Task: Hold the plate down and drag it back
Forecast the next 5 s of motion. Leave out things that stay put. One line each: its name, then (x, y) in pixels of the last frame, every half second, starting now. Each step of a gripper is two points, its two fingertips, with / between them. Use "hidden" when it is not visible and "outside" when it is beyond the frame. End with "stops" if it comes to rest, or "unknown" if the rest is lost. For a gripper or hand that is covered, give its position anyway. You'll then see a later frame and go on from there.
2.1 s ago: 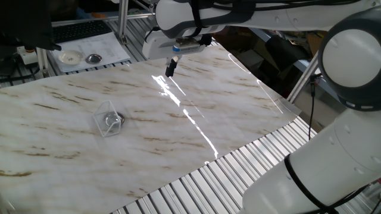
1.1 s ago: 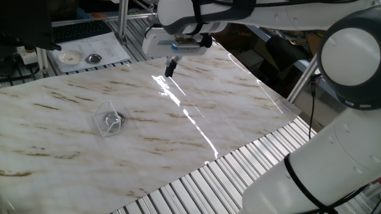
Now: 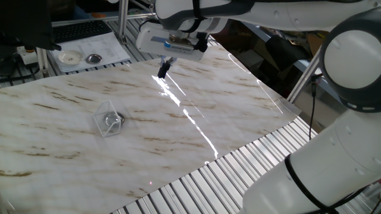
gripper: (160, 78)/(160, 78) (156, 80)/(156, 80) (151, 83)/(151, 83) (151, 84)/(151, 84) stops

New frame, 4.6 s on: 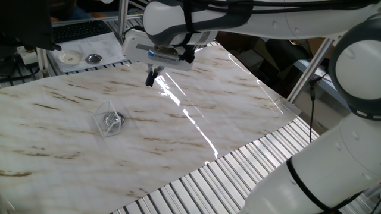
gripper: (149, 85)/(149, 85) (148, 85)/(148, 85) (148, 85)/(148, 85) (148, 85)/(148, 85) (148, 85)/(148, 85) (153, 84)/(153, 84) (158, 85)/(158, 85) (154, 90)/(154, 90) stops

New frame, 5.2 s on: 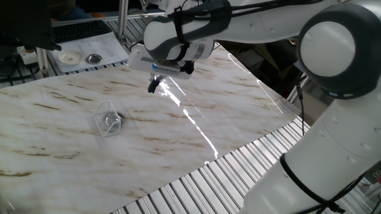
gripper: (151, 92)/(151, 92) (141, 99)/(141, 99) (133, 106)/(133, 106) (128, 109)/(128, 109) (125, 110)/(125, 110) (123, 111)/(123, 111) (121, 113)/(121, 113) (119, 116)/(119, 116) stops

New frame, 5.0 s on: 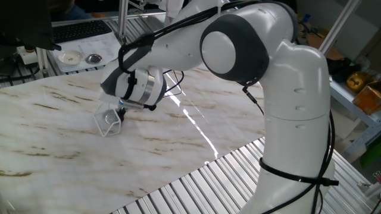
small round steel plate: (114, 117) (119, 115) (123, 114) (123, 115) (123, 115) (123, 115) (123, 115) (123, 114) (125, 113) (131, 111) (133, 111)
gripper: (118, 119)/(118, 119) (120, 118)/(120, 118) (131, 113)/(131, 113) (138, 109)/(138, 109) (133, 110)/(133, 110) (126, 114)/(126, 114) (126, 115)/(126, 115) (127, 114)/(127, 114) (130, 114)/(130, 114) (135, 112)/(135, 112) (145, 107)/(145, 107)

